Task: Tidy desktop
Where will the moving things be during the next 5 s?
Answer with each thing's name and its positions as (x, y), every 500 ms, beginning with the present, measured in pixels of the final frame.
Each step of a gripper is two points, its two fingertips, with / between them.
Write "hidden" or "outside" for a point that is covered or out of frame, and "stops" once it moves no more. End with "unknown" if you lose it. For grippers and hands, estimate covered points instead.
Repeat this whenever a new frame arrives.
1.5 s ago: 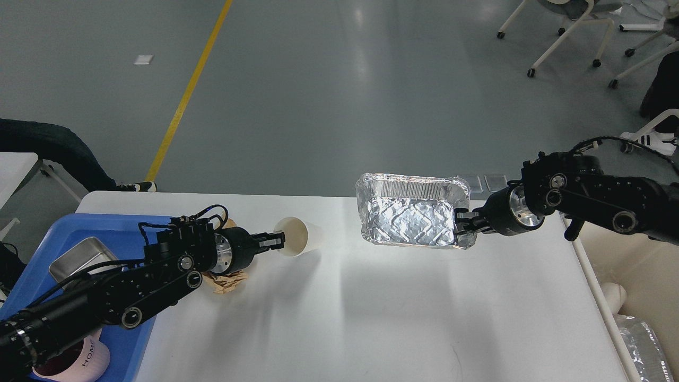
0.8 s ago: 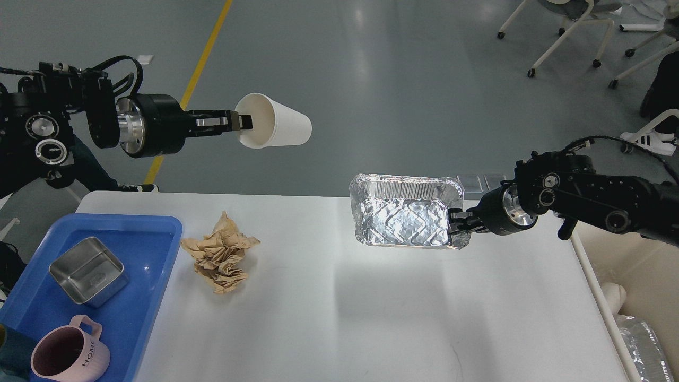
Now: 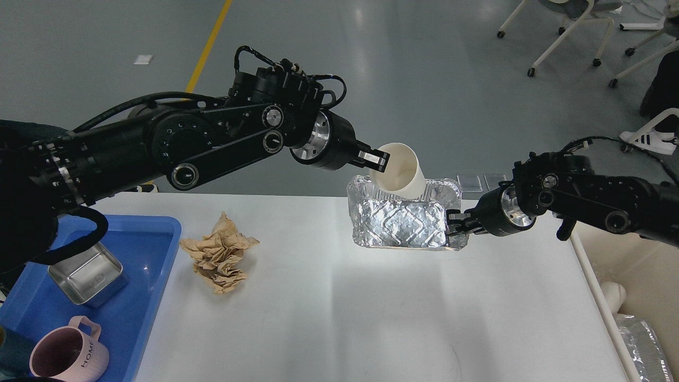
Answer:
white paper cup: (400, 172) (401, 189) (401, 206) (403, 208) (405, 209) (402, 220) (401, 226) (399, 224) (400, 225) (403, 226) (405, 227)
robot's left gripper: (382, 160)/(381, 160) (401, 183)/(397, 181) (402, 190)/(375, 183) (421, 184)/(393, 180) (418, 161)/(388, 159) (266, 156)/(239, 158) (108, 197)/(78, 206) (115, 201)/(88, 210) (128, 231)/(102, 240) (192, 232)/(169, 242) (215, 242)/(183, 256)
robot's right gripper: (444, 230)/(444, 230) (445, 230)/(445, 230) (445, 231)/(445, 231) (442, 231)/(442, 231) (441, 236)/(441, 236) (445, 240)/(445, 240) (441, 244)/(441, 244) stops

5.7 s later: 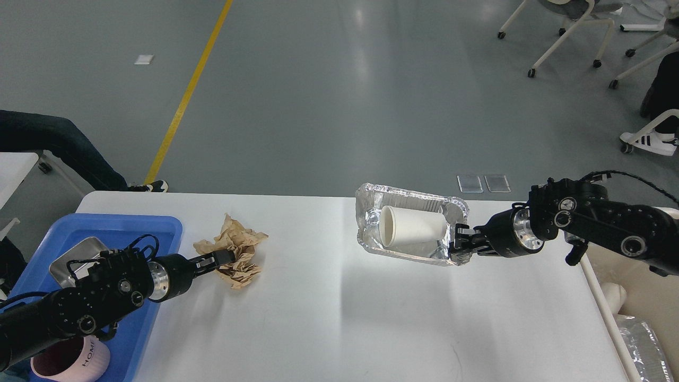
white paper cup: (413, 227) (412, 226) (409, 228) (404, 230) (399, 234) (396, 235) (396, 232) hidden (399, 224) (402, 217) (452, 181)
aluminium foil tray: (413, 224) (412, 224) (409, 226) (401, 232) (393, 240) (388, 244) (388, 240) (385, 239) (393, 232) (397, 225) (451, 188)
crumpled brown paper: (233, 251) (239, 250) (178, 194) (227, 174) (319, 187) (394, 212) (399, 222) (418, 227) (427, 222) (430, 218) (488, 186)
robot's left gripper: (229, 254)/(216, 260) (233, 263)/(233, 263) (172, 209)/(172, 210) (202, 124)/(201, 125) (304, 176)/(302, 176) (379, 215)/(377, 214) (384, 225)/(373, 222) (415, 243)/(381, 237) (380, 218)/(346, 214) (237, 101)/(223, 132) (83, 99)/(134, 133)
robot's right gripper: (447, 247)/(447, 247) (447, 247)/(447, 247) (443, 250)/(443, 250) (434, 259)/(434, 259) (429, 265)/(429, 265) (426, 263)/(426, 263) (426, 259)/(426, 259) (424, 258)/(424, 258) (431, 253)/(431, 253) (434, 249)/(434, 249) (475, 222)/(475, 222)

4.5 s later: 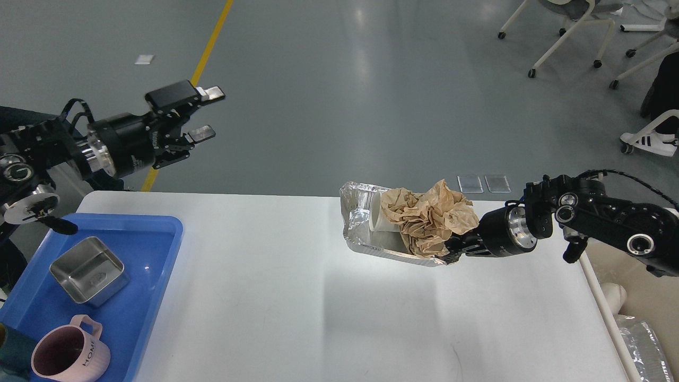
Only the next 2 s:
white paper cup: (402, 216) (454, 180) (553, 203) (619, 231) (618, 301)
aluminium foil tray: (397, 225) (453, 187) (552, 209) (616, 238) (621, 310)
crumpled brown paper: (430, 218) (491, 185) (593, 210) (651, 244) (657, 349)
robot's left gripper: (231, 97)/(219, 130) (81, 104)/(133, 135) (90, 161)/(141, 178) (96, 175)/(146, 191) (95, 177)/(144, 193)
robot's right gripper: (434, 248)/(434, 248) (479, 222)/(479, 222) (574, 253)/(574, 253) (672, 250)/outside (649, 214)/(656, 257)

